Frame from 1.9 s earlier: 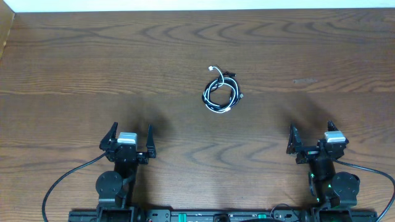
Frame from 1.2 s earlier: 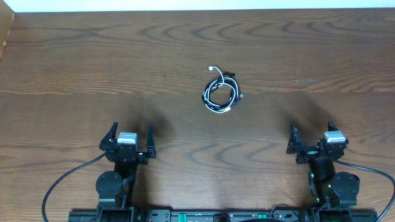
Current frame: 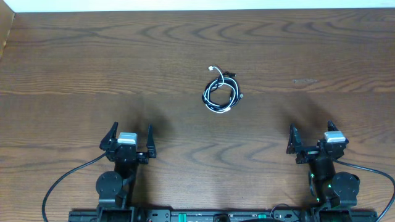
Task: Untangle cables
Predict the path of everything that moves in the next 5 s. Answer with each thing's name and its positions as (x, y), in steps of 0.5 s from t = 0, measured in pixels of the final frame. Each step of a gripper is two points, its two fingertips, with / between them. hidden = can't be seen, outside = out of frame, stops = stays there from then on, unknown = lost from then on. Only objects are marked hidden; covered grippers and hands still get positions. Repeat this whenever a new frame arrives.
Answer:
black cable: (222, 93) (222, 93) (222, 93) (222, 93) (222, 93) (222, 93) (224, 91) (227, 80) (224, 85) (216, 91) (218, 101)
white cable: (221, 93) (221, 93) (221, 93) (221, 93) (221, 93) (221, 93) (222, 92) (230, 79) (226, 85) (217, 91) (218, 101)
robot's left gripper: (123, 122)/(154, 127) (125, 121)/(156, 124) (134, 87)/(164, 92) (180, 68)/(207, 78) (211, 68)/(227, 73) (218, 81)/(231, 82) (221, 83)/(225, 83) (234, 68)/(235, 68) (232, 69)/(233, 69) (223, 74)/(224, 73) (226, 96)/(244, 104)
robot's right gripper: (292, 125)/(326, 122) (287, 127)/(320, 121) (282, 116)/(314, 106) (275, 89)/(303, 83) (278, 80)/(293, 77) (282, 85)/(290, 83) (283, 85)/(290, 84) (282, 81)/(286, 81) (247, 82)/(255, 80) (247, 82)/(262, 83) (280, 81)/(296, 88)

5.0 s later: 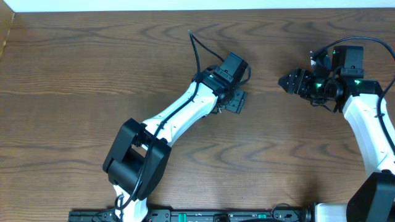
black cable: (218, 101) (220, 103) (225, 107) (230, 111) (230, 89) (231, 85) (225, 87) (216, 89) (213, 93) (216, 99) (212, 106)
white cable: (218, 101) (219, 104) (223, 106) (226, 109) (234, 86) (233, 72) (225, 73) (217, 78) (214, 81) (216, 84) (209, 91)
robot's left gripper: (226, 96)/(244, 104) (225, 86)/(242, 101) (225, 97)/(243, 103) (242, 107)/(244, 108) (251, 72)/(252, 72) (247, 55)/(248, 55) (241, 9)/(242, 9) (235, 5)/(236, 5) (235, 5)/(236, 5) (235, 5)/(236, 5) outside
robot's right gripper: (280, 81)/(296, 88) (279, 81)/(297, 88) (279, 83)/(297, 90) (279, 84)/(297, 91) (262, 80)/(279, 84) (260, 72)/(274, 78) (239, 78)/(253, 81) (227, 86)/(242, 87) (221, 89)/(238, 85) (220, 82)/(236, 79) (218, 86)/(230, 89)

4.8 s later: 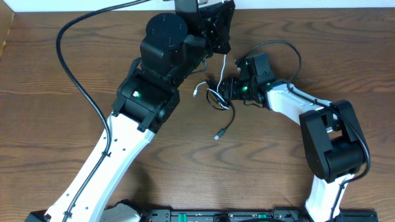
black cable: (220, 102) (198, 113) (177, 124) (177, 124) (177, 124) (177, 124) (177, 124) (192, 121) (217, 117) (242, 113) (243, 112)
white cable: (216, 86) (198, 98) (180, 109) (186, 117) (173, 115) (173, 115) (173, 115) (187, 114) (212, 112) (236, 110) (239, 111)
robot's left gripper: (235, 2)/(236, 3) outside (220, 28)/(221, 27) (225, 73)/(252, 78) (185, 105)/(201, 106) (180, 128)/(190, 130) (183, 133)/(187, 134) (186, 134)/(189, 135) (203, 108)/(204, 108) (214, 78)/(215, 78) (226, 89)/(228, 89)
robot's right gripper: (218, 88)/(232, 90) (219, 86)/(230, 89) (240, 80)/(255, 85) (278, 76)/(296, 84) (278, 78)/(296, 86) (276, 80)/(294, 87) (275, 81)/(294, 88) (275, 81)/(294, 88) (261, 80)/(279, 85) (235, 84)/(251, 86) (266, 83)/(282, 90)

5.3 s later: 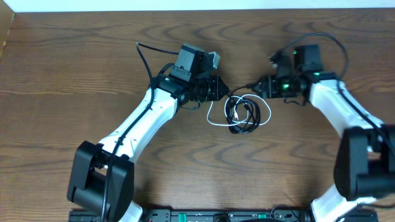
black cable: (243, 112) (243, 112) (243, 113) (243, 114) (243, 114) (243, 115) (243, 115) (244, 114) (244, 109) (235, 93) (232, 87)
white cable: (239, 111) (239, 111) (239, 112) (239, 113) (239, 114) (239, 115) (239, 115) (239, 114) (237, 109) (226, 97) (221, 94)
robot's left gripper: (228, 90)/(231, 90) (227, 90)/(230, 90) (227, 91)/(230, 91) (227, 91)/(230, 91) (227, 91)/(230, 91) (226, 92)/(230, 92) (225, 106)/(239, 105) (228, 112)/(240, 112) (232, 109)/(233, 109) (228, 81)/(229, 81) (224, 79)/(225, 79)
robot's right gripper: (253, 88)/(267, 87) (244, 92)/(253, 86) (239, 101)/(249, 94) (238, 99)/(243, 96) (254, 88)/(255, 87) (266, 98)/(276, 99) (269, 94)/(279, 95) (268, 94)/(279, 96) (257, 93)/(264, 93) (246, 68)/(252, 67) (230, 67)/(238, 62)

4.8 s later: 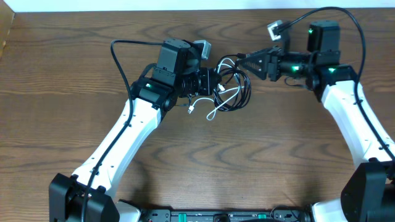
black cable: (233, 86) (231, 88) (226, 87) (223, 82) (213, 77) (219, 59) (220, 57) (218, 61) (217, 70) (220, 72) (241, 76)
white cable: (222, 93) (220, 97) (215, 97) (212, 91) (209, 95) (216, 77) (218, 74) (217, 77) (217, 84) (219, 88) (236, 91)
robot's left gripper: (223, 78)/(224, 78) (223, 80)/(224, 80) (221, 70)/(223, 70) (213, 67)/(214, 67) (207, 61)/(208, 61) (215, 44)/(216, 44) (220, 48)/(220, 48) (215, 46)/(216, 46) (215, 53)/(216, 53) (222, 56)/(222, 56) (222, 58)/(223, 58)
robot's right gripper: (240, 62)/(247, 58) (234, 65)/(234, 65) (225, 83)/(225, 83) (222, 88)/(227, 89) (242, 71)/(258, 74) (237, 75)/(253, 76) (229, 77)/(242, 76) (266, 82)/(272, 83) (249, 67)/(260, 65) (228, 75)/(237, 76) (241, 78)/(241, 78)

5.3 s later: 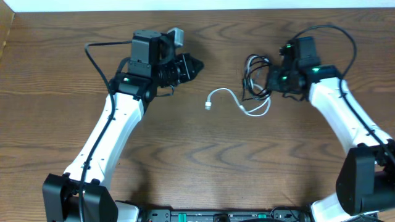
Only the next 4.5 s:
black cable: (257, 79) (249, 80) (246, 82) (243, 84) (223, 90) (200, 91) (199, 88) (214, 88) (235, 87) (248, 86)
white cable: (248, 94) (242, 91) (242, 90) (242, 90) (233, 96) (217, 100) (214, 100) (230, 102) (253, 105) (267, 106)
robot's left gripper: (203, 64)/(204, 64) (218, 75)/(230, 75) (235, 80)/(248, 82) (240, 84)/(242, 84) (212, 88)/(213, 88) (202, 71)/(204, 71) (218, 68)/(220, 68) (218, 66)/(219, 66) (190, 63)/(191, 62) (154, 75)/(155, 75)
robot's right gripper: (270, 81)/(270, 81) (253, 83)/(253, 83) (253, 83)/(253, 83) (253, 83)/(253, 83) (269, 91)/(271, 91) (281, 82)/(294, 86) (225, 71)/(234, 68) (212, 71)/(218, 70) (287, 87)/(287, 87) (286, 84)/(286, 84)

